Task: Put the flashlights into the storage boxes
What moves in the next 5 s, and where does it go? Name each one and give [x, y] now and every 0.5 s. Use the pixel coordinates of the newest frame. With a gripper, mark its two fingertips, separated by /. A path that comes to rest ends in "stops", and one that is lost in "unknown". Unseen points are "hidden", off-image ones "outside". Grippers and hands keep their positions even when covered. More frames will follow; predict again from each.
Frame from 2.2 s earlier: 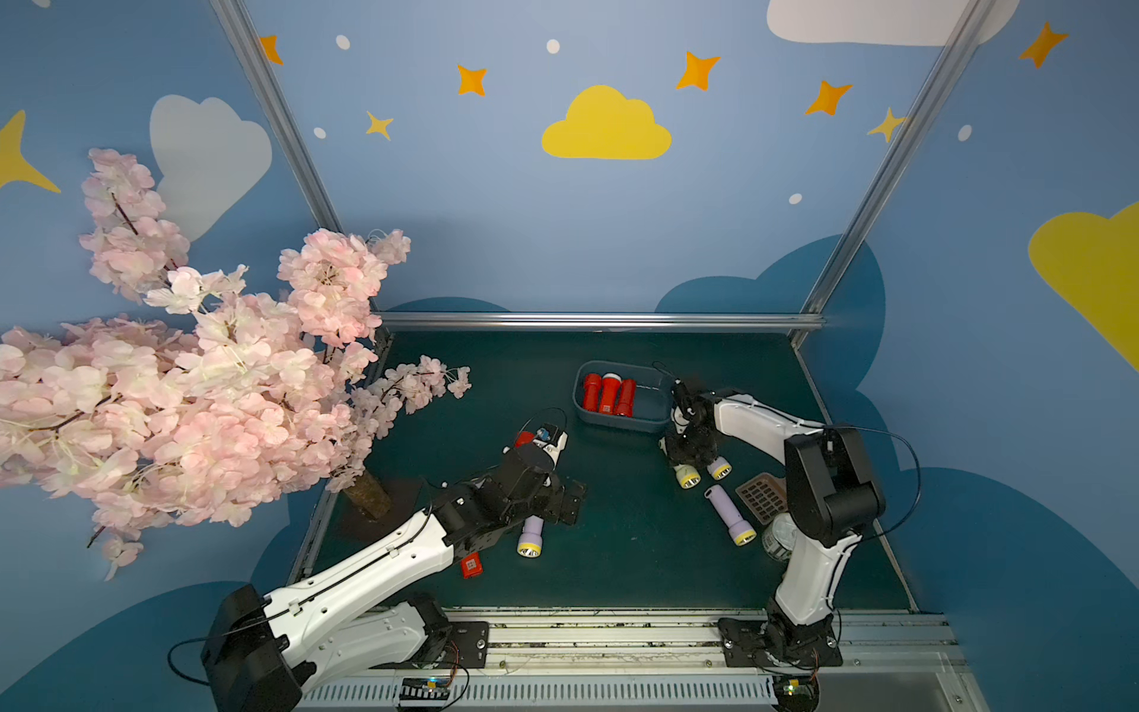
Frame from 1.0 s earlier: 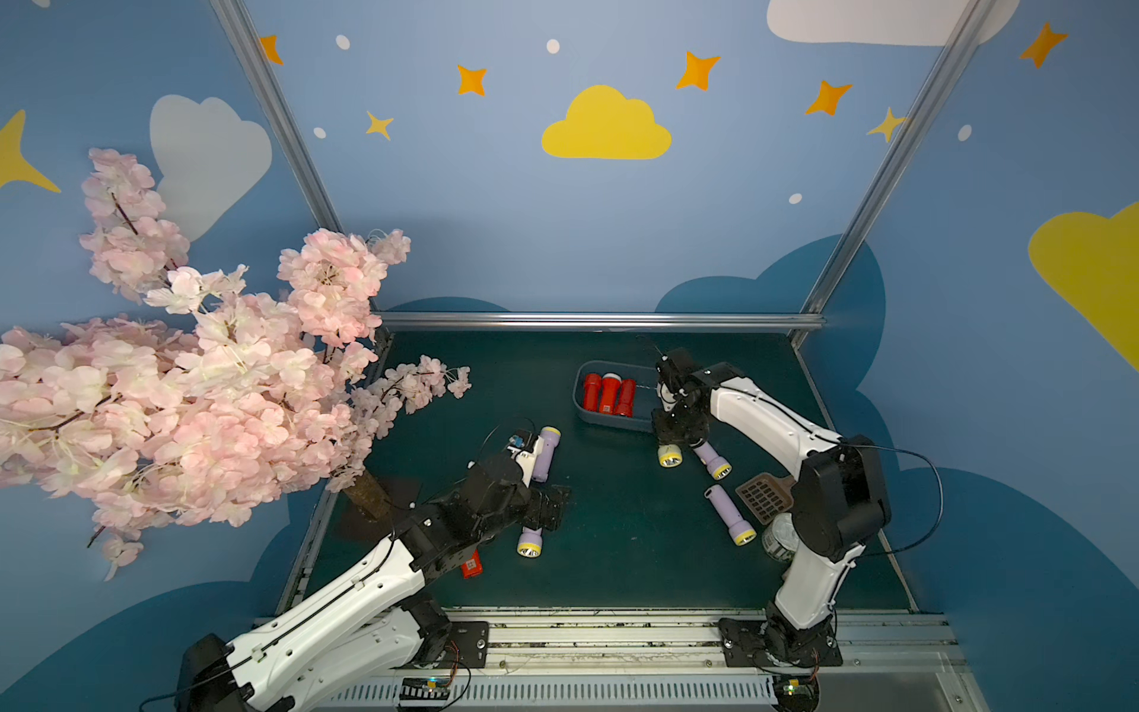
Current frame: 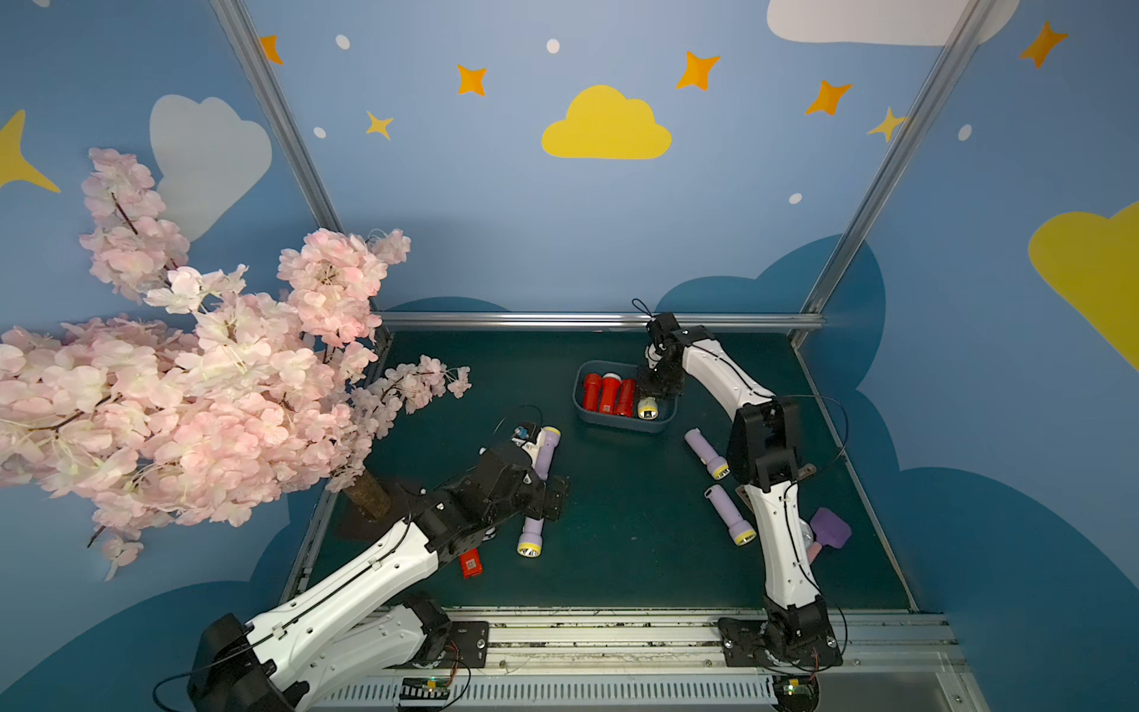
left gripper: [557, 520]/[568, 481] [559, 516]/[569, 479] [557, 516]/[568, 479] [560, 521]/[571, 485] [590, 540]/[606, 506] [611, 564]/[626, 528] [579, 558]/[590, 522] [562, 545]/[570, 509] [557, 537]/[564, 505] [551, 530]/[558, 504] [551, 521]/[556, 507]
right gripper: [643, 395]/[643, 383] [641, 399]/[641, 386] [641, 402]/[639, 384] [648, 396]/[649, 371] [683, 456]/[679, 424] [688, 493]/[685, 461] [681, 510]/[678, 478] [674, 512]/[671, 480] [668, 514]/[664, 482] [660, 516]/[656, 485] [654, 516]/[652, 487]

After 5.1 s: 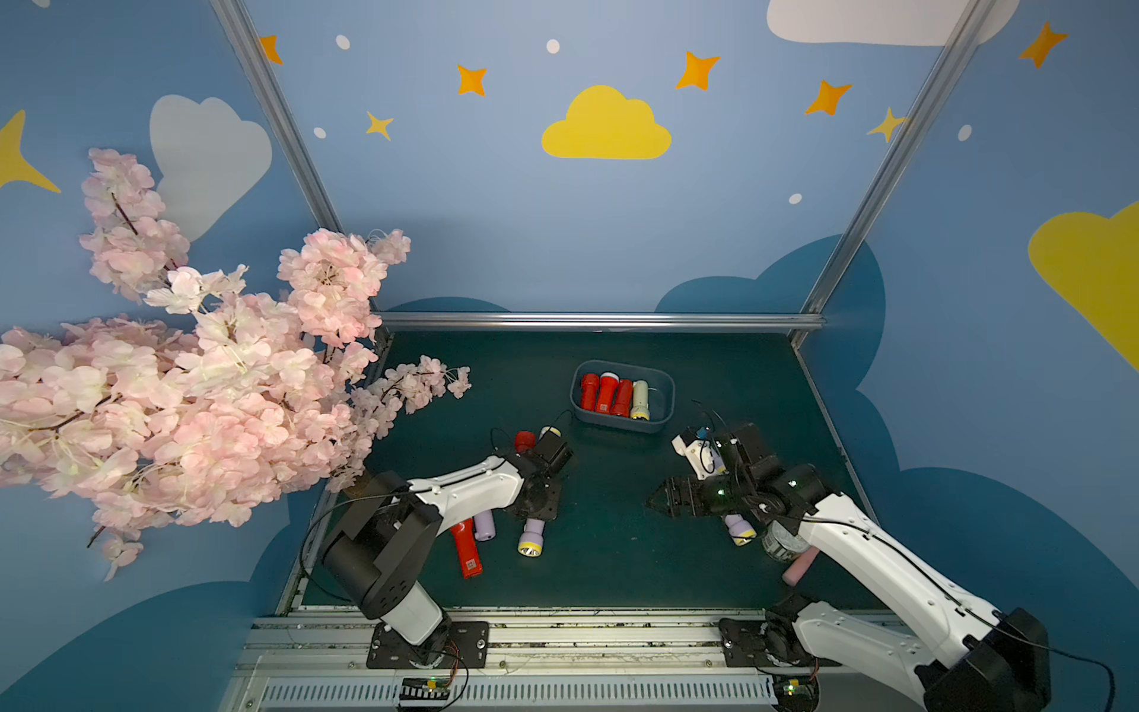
purple flashlight: [534, 527] [542, 524] [574, 482] [607, 437] [637, 398] [651, 397] stops
left gripper: [552, 520]/[555, 507] [560, 515]/[564, 502] [590, 474]/[593, 462] [621, 431]/[624, 418] [649, 393]/[653, 380] [661, 389]/[665, 377] [669, 399]/[671, 384] [670, 401]/[673, 382] [663, 404]/[670, 380] [630, 440]/[640, 411] [594, 506]/[607, 471]
right gripper: [653, 516]/[651, 488] [653, 516]/[651, 486] [663, 515]/[661, 484] [673, 514]/[671, 482] [681, 512]/[680, 480] [681, 509]/[679, 477] [686, 507]/[684, 475] [686, 507]/[685, 475] [686, 505]/[685, 473] [691, 497]/[689, 464] [700, 489]/[696, 456]

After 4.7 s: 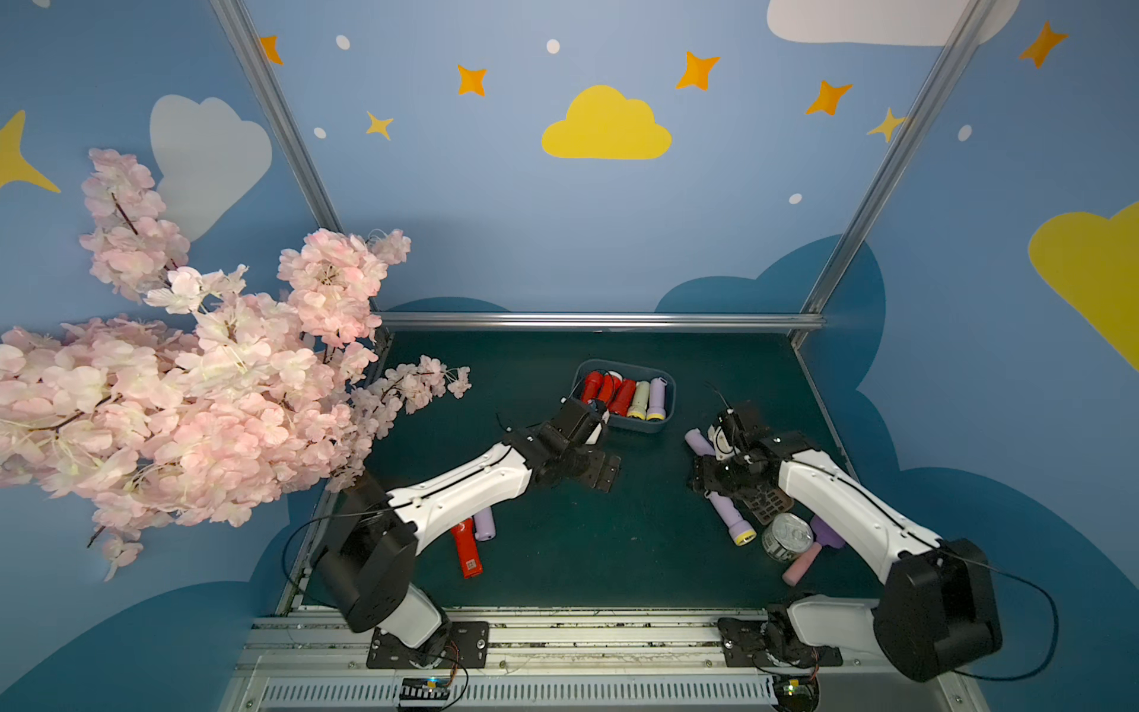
purple flashlight: [730, 514] [730, 514] [726, 514] [712, 506] [699, 498] [680, 471] [659, 423] [656, 399] stops
left gripper: [609, 491]/[621, 457] [582, 518]/[594, 482] [577, 516]/[587, 481] [572, 518]/[583, 481] [568, 519]/[579, 482] stops
right gripper: [694, 493]/[692, 459] [705, 486]/[699, 454] [705, 497]/[699, 470] [695, 490]/[691, 469] [686, 484]/[683, 467] [669, 459]/[667, 444] [649, 410]/[647, 396] [648, 386]/[648, 374] [654, 382]/[653, 368] [656, 384]/[655, 365] [672, 404]/[670, 380]

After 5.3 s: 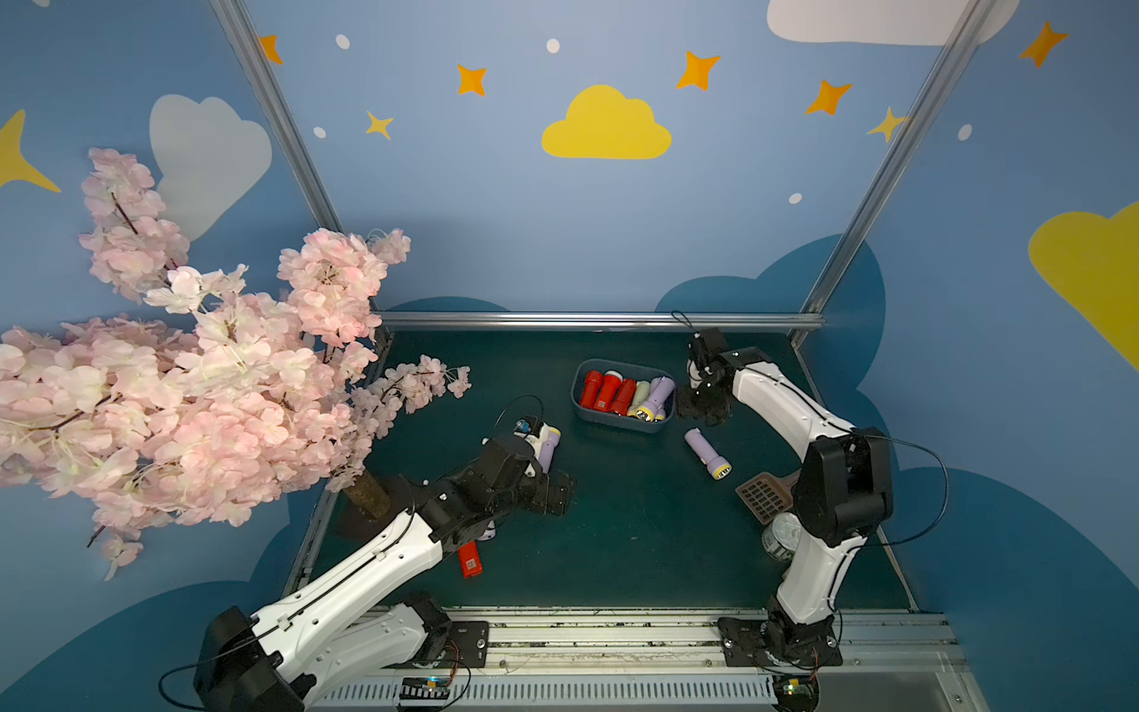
purple flashlight: [708, 454] [708, 454] [708, 454] [703, 457] [706, 454] [702, 433] [660, 406] [638, 395] stops
left gripper: [564, 514]/[575, 477] [587, 530]/[600, 498] [593, 532]/[605, 498] [591, 531]/[604, 496] [590, 530]/[602, 495] [579, 534]/[591, 499] [566, 540]/[578, 503] [558, 539]/[570, 502] stops
right gripper: [682, 417]/[680, 390] [689, 441]/[685, 418] [690, 443]/[687, 429] [690, 445]/[688, 432] [694, 441]/[694, 429] [692, 420]/[692, 406] [653, 393]/[653, 379] [631, 384]/[631, 370] stops

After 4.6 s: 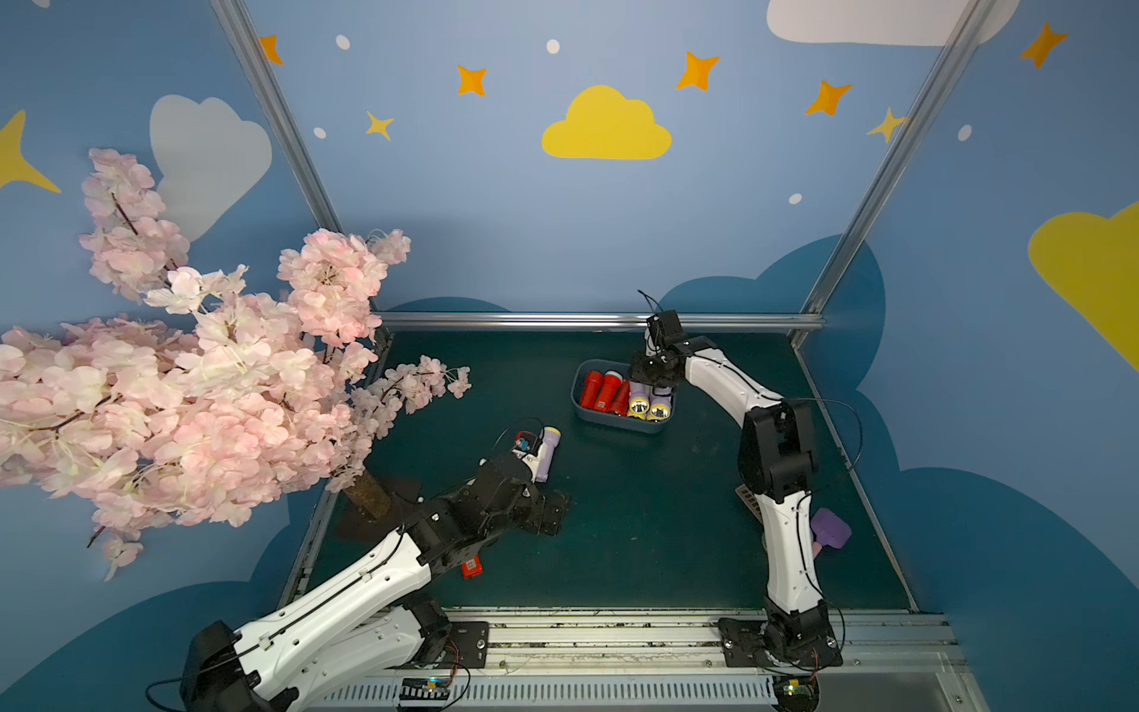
purple flashlight: [641, 395] [632, 395] [614, 390] [612, 388] [616, 388] stops
left gripper: [557, 534]/[568, 497] [557, 534]/[568, 498] [555, 536]/[566, 498] [555, 536]/[568, 498] [553, 536]/[564, 498] [553, 534]/[564, 497] [576, 472]/[585, 438] [574, 412]/[582, 384] [575, 402]/[581, 379] [577, 403]/[581, 386] [579, 413]/[583, 399]
right gripper: [632, 383]/[632, 370] [625, 388]/[625, 374] [614, 386]/[616, 372] [621, 392]/[621, 370] [643, 401]/[641, 376] [646, 404]/[644, 377] [666, 422]/[665, 392] [679, 421]/[678, 395] [679, 418]/[678, 398] [676, 416]/[676, 401] [676, 420]/[676, 407]

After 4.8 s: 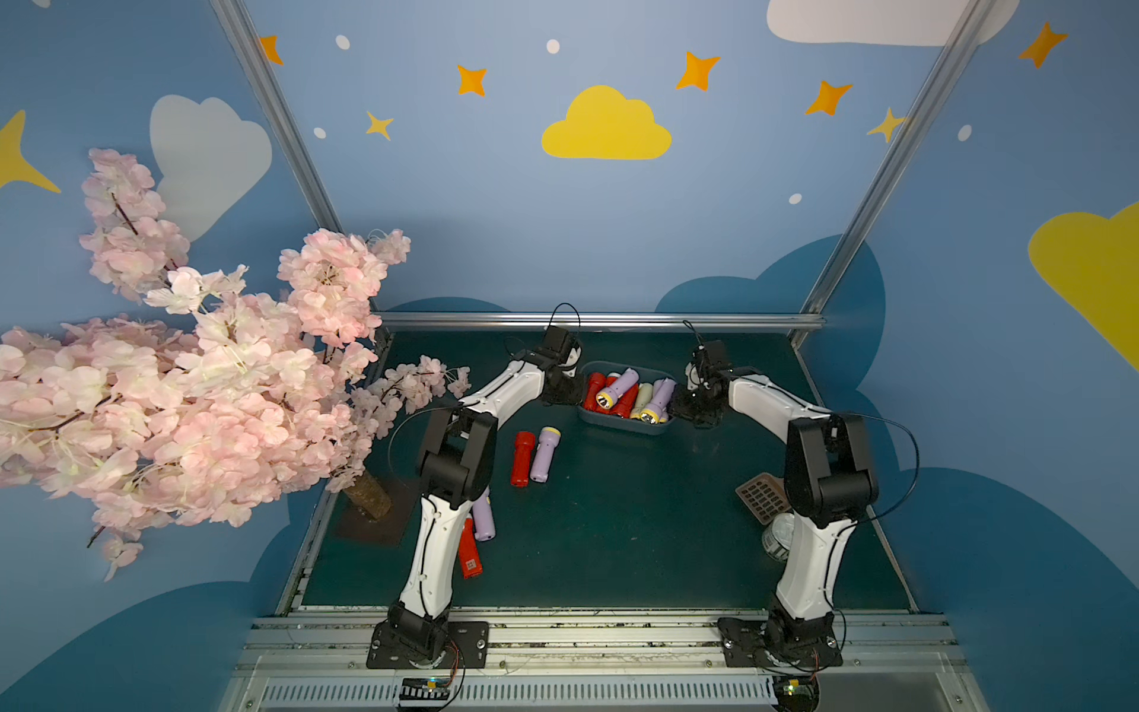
pale green flashlight: [641, 402] [645, 422] [649, 441] [653, 461] stops
purple flashlight: [660, 402] [665, 422] [670, 441] [675, 461] stops
purple flashlight: [658, 401] [663, 420] [667, 440] [671, 459] stops
purple flashlight: [618, 388] [620, 409] [622, 430] [625, 450] stops
blue storage box: [626, 399] [631, 418] [635, 438] [639, 457] stops
red flashlight: [593, 392] [595, 413] [597, 434] [600, 456] stops
red flashlight with white rim: [609, 393] [611, 414] [613, 435] [616, 456] stops
red flashlight: [626, 399] [629, 419] [632, 440] [635, 461] stops
left gripper: [578, 404]/[582, 390] [580, 427]/[584, 412] [582, 449]/[587, 434] [584, 472]/[589, 456] [576, 483]/[582, 458] [567, 494]/[576, 460] [564, 492]/[573, 458] [564, 482]/[572, 453] [562, 475]/[569, 451] [555, 480]/[561, 461] [555, 479]/[561, 463]
right gripper: [675, 415]/[675, 402] [679, 428]/[679, 415] [684, 442]/[684, 428] [689, 456]/[689, 441] [687, 457]/[686, 436] [684, 459]/[683, 430] stops

